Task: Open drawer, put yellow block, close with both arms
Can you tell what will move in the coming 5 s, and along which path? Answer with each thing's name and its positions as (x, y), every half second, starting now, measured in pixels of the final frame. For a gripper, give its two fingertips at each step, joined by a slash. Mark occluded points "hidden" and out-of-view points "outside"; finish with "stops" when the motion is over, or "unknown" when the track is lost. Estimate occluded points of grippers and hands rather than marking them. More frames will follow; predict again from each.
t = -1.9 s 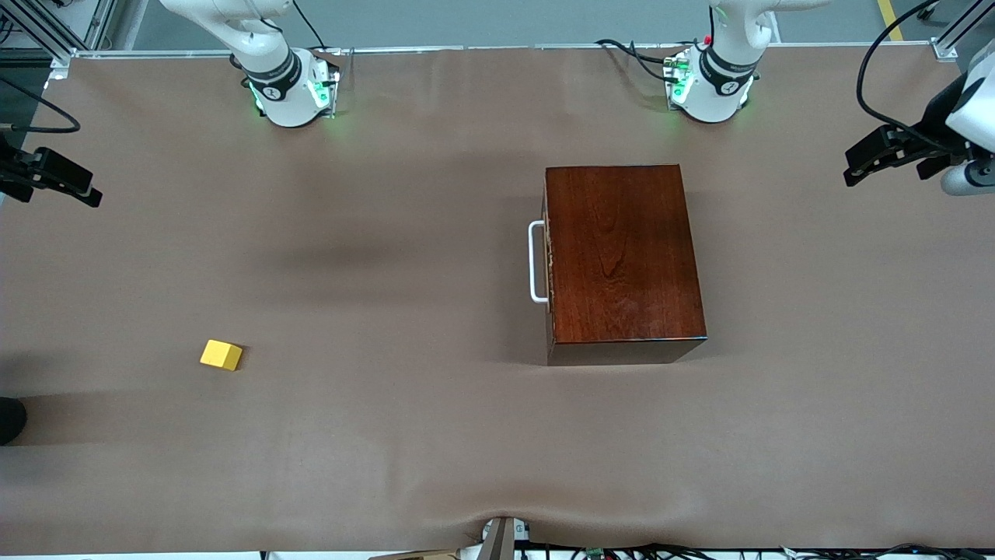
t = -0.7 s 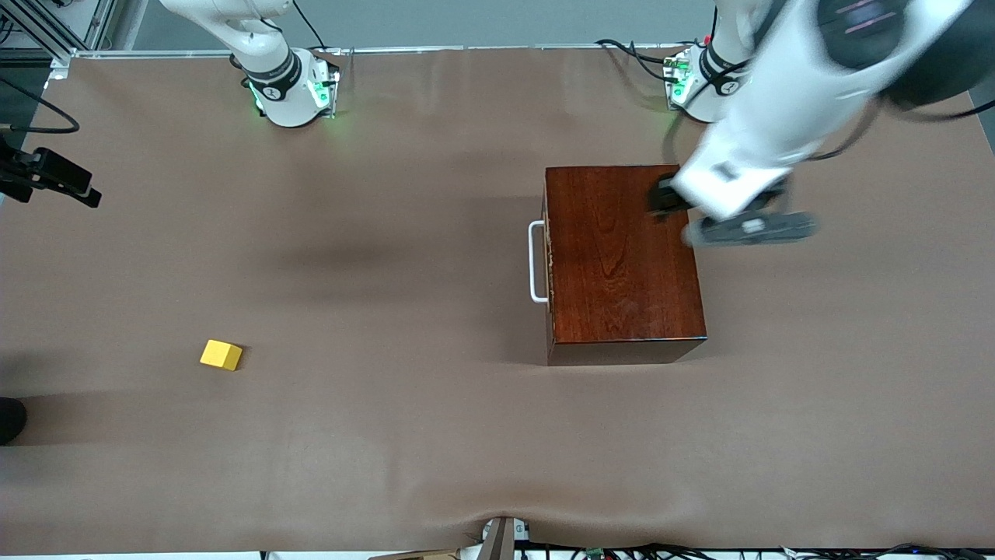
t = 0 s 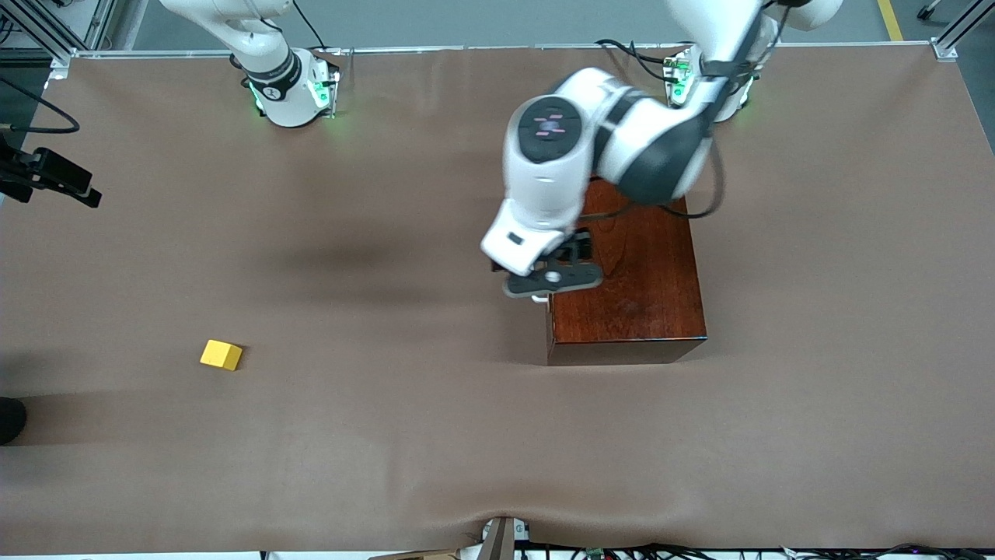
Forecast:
wooden drawer with white handle: (608, 263) (608, 263) (608, 263) (608, 263) (603, 263) (592, 263) (584, 263) (577, 263) (566, 263) (556, 263) (549, 263)
robot's left gripper: (513, 273)/(566, 266) (481, 271)/(528, 262) (491, 267)/(533, 259) (496, 270)/(537, 263) (491, 265)/(531, 259) (479, 266)/(520, 260) (466, 267)/(508, 259) (460, 268)/(502, 259) (444, 271)/(486, 260) (436, 273)/(478, 260) (429, 272)/(472, 260)
robot's right gripper: (31, 198)/(95, 202) (31, 198)/(95, 202) (35, 200)/(98, 205) (74, 233)/(132, 238) (128, 272)/(181, 273) (159, 317)/(206, 322) (182, 342)/(222, 351) (194, 346)/(233, 355) (211, 349)/(243, 356) stops

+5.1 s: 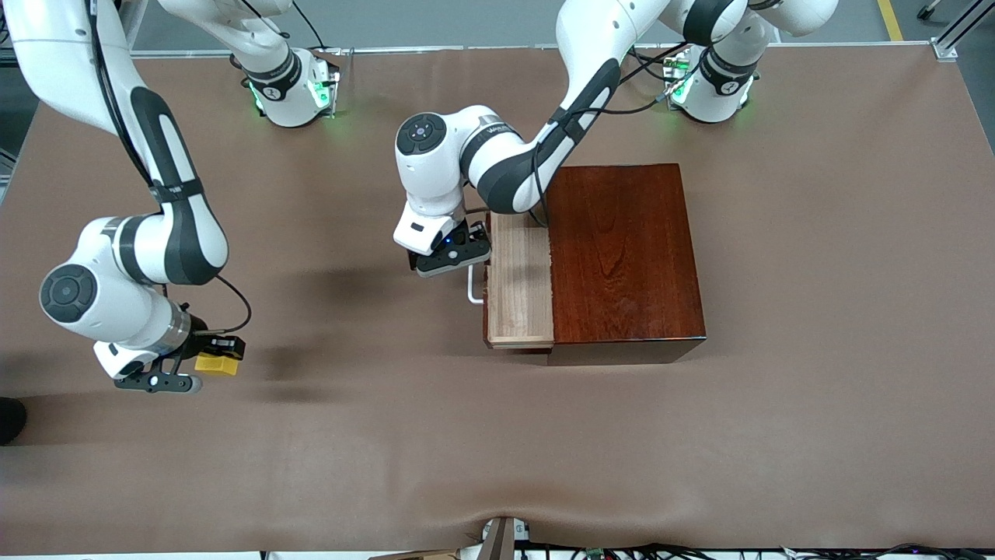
yellow block: (216, 361) (201, 352) (206, 346) (280, 332) (367, 304) (427, 275) (462, 264) (494, 254) (515, 248) stops
robot's left gripper: (429, 272)/(472, 260) (421, 261)/(465, 248) (470, 250)/(520, 231) (598, 247)/(656, 222) (732, 245)/(796, 226) (817, 241)/(884, 230) (856, 231)/(925, 219) (871, 225)/(940, 214) (867, 224)/(935, 214) stops
robot's right gripper: (212, 354)/(238, 355) (193, 346)/(222, 342) (189, 346)/(218, 331) (271, 340)/(293, 317) (353, 306)/(376, 285) (409, 272)/(435, 257) (442, 254)/(470, 243) (488, 240)/(515, 233) (497, 246)/(524, 241) stops

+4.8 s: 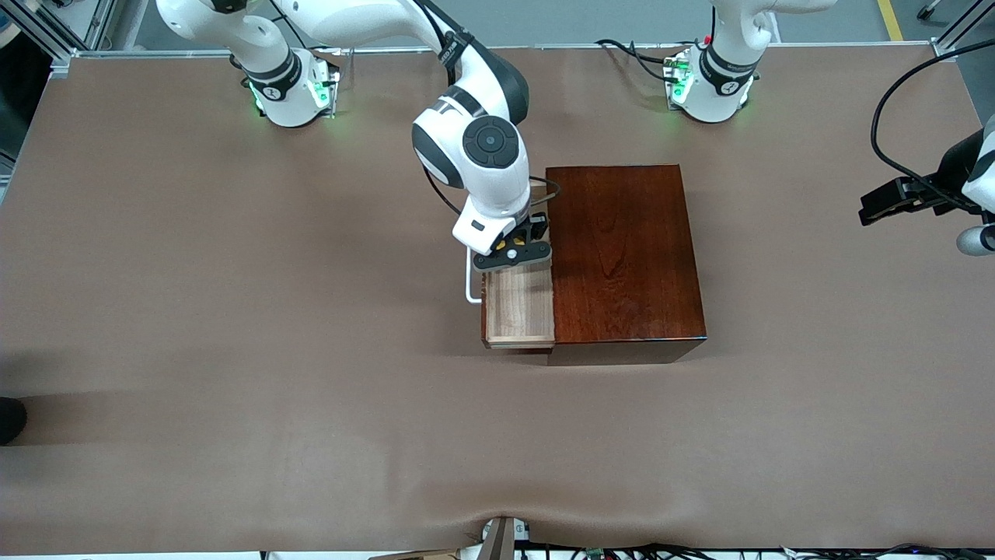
robot's left gripper: (865, 219)/(932, 210) (861, 219)/(929, 210) (863, 219)/(931, 209) (861, 218)/(929, 209) (860, 218)/(928, 209) (757, 223)/(824, 220) (576, 244)/(634, 234) (464, 270)/(511, 249) (408, 264)/(448, 242) (414, 274)/(447, 249) (427, 281)/(459, 254)
robot's right gripper: (497, 249)/(523, 244) (499, 253)/(525, 248) (493, 253)/(537, 244) (487, 238)/(536, 228) (413, 264)/(467, 256) (330, 275)/(385, 269) (210, 275)/(268, 267) (97, 246)/(161, 239) (58, 218)/(122, 215) (51, 211)/(115, 208) (51, 185)/(112, 186)

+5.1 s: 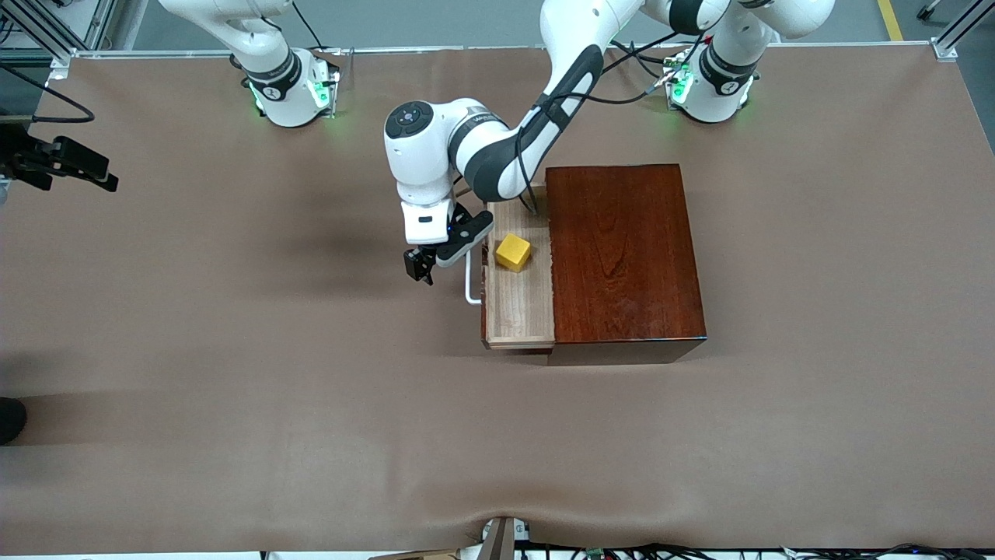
wooden drawer with white handle: (546, 263) (564, 263) (582, 263) (600, 263) stops
robot's left gripper: (428, 281)/(460, 254) (453, 288)/(483, 257) (490, 301)/(517, 266) (502, 300)/(528, 264) (518, 305)/(543, 268) (516, 305)/(543, 268) (535, 300)/(573, 262) (657, 318)/(700, 278) (754, 295)/(806, 262) (806, 268)/(861, 243) (831, 232)/(890, 214)
robot's right gripper: (52, 185)/(113, 186) (37, 196)/(100, 197) (33, 202)/(97, 203) stops

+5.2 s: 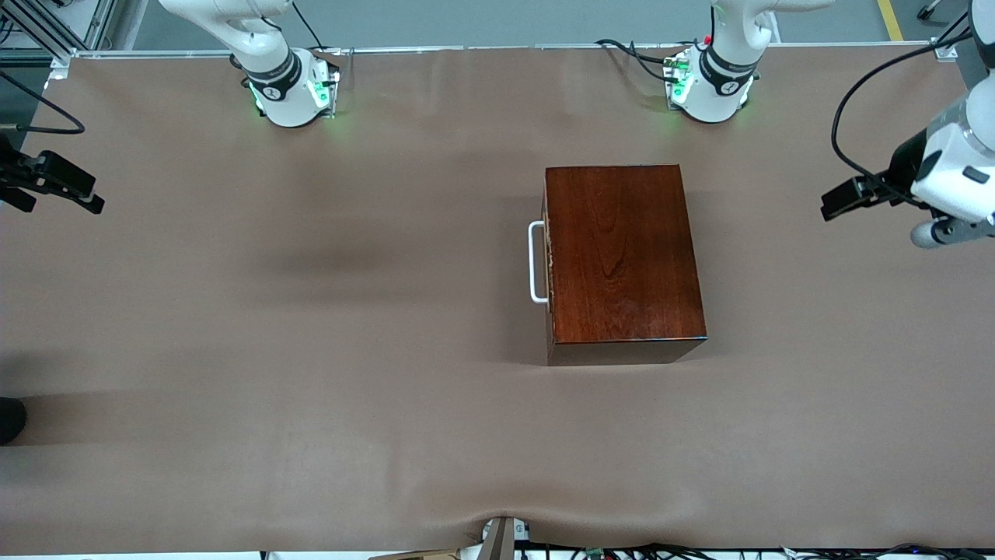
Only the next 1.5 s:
robot's left gripper: (827, 216)/(888, 202) (831, 181)/(894, 172) (844, 171)/(912, 168) (850, 169)/(919, 165)

